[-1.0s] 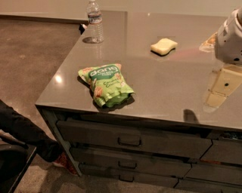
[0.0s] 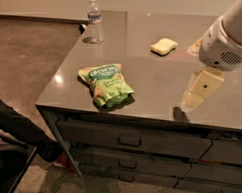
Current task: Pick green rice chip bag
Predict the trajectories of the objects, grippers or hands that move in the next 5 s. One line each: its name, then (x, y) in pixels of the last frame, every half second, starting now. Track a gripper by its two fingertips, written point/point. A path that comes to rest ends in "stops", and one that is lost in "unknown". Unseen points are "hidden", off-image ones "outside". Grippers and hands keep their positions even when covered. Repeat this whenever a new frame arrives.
green rice chip bag: (107, 84) (107, 84) (107, 84) (107, 84) (107, 84) (107, 84) (107, 84) (107, 84) (107, 83) (108, 75) (110, 67)
robot gripper: (186, 109)/(189, 51) (166, 102)/(180, 50) (159, 100)/(177, 50) (146, 100)/(165, 54) (130, 101)/(148, 60) (121, 102)/(137, 64) (115, 104)/(130, 68) (108, 106)/(120, 76) (103, 106)/(112, 85) (104, 96)/(112, 80) (106, 87)/(111, 75)

